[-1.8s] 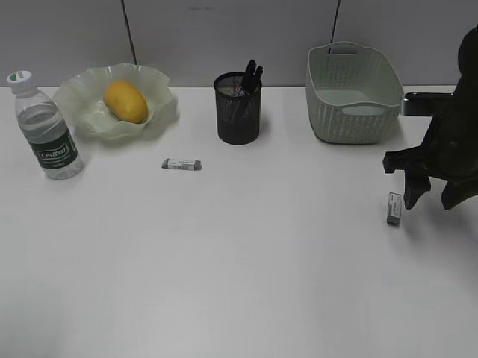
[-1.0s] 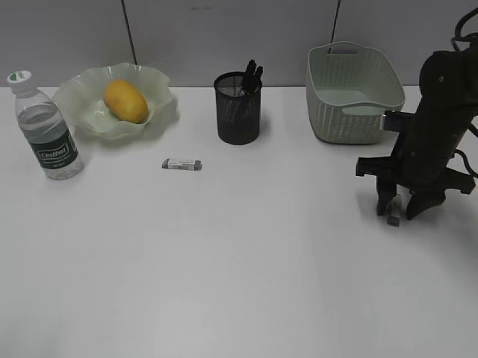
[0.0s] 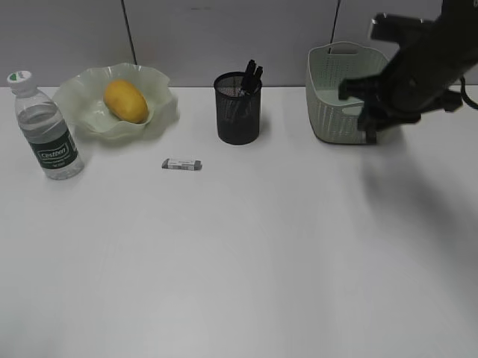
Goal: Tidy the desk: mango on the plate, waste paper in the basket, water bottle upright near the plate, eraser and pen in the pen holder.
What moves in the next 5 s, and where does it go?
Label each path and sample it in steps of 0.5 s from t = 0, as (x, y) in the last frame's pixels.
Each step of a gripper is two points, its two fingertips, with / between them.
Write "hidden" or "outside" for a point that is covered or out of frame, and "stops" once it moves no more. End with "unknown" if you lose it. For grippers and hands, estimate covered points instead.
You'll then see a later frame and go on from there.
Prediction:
grey and white eraser: (371, 130) (265, 3) (249, 48) hidden hidden hidden hidden hidden hidden hidden hidden
robot's left gripper: outside outside outside outside outside outside outside outside (93, 106)/(118, 116) (152, 104)/(169, 116) (174, 118)/(178, 141)
robot's right gripper: (362, 127)/(374, 128) outside (228, 59)/(238, 58) (224, 69)/(239, 66) (223, 56)/(250, 49) (281, 39)/(313, 32) (391, 115)/(430, 109) (476, 199)/outside outside outside outside

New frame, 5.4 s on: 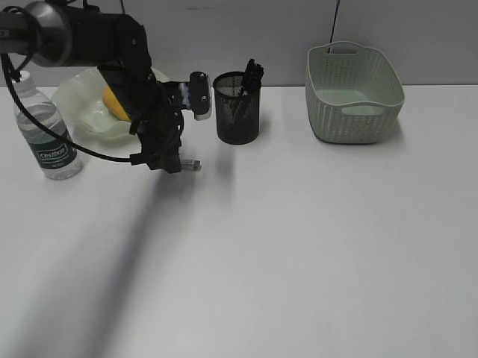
grey and white eraser: (181, 164) (181, 166) (191, 135) (209, 79) (226, 23) (238, 71) hidden hidden hidden hidden hidden
robot's left gripper: (174, 146)/(175, 168) (184, 151)/(185, 170) (179, 168)/(181, 174) (195, 94)/(199, 99) (227, 21)/(234, 22) (235, 50)/(243, 51) (234, 52)/(250, 53) (231, 51)/(247, 54) (130, 51)/(151, 56) (13, 91)/(58, 102) outside

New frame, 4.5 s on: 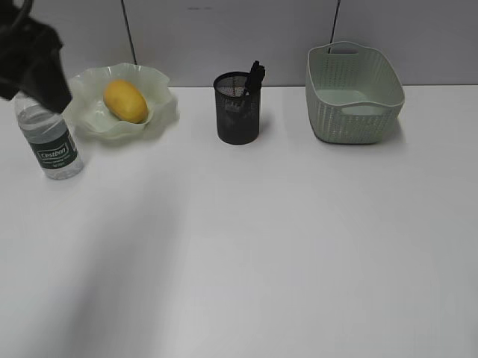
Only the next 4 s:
robot's left gripper: (19, 86)/(63, 97) outside outside stops

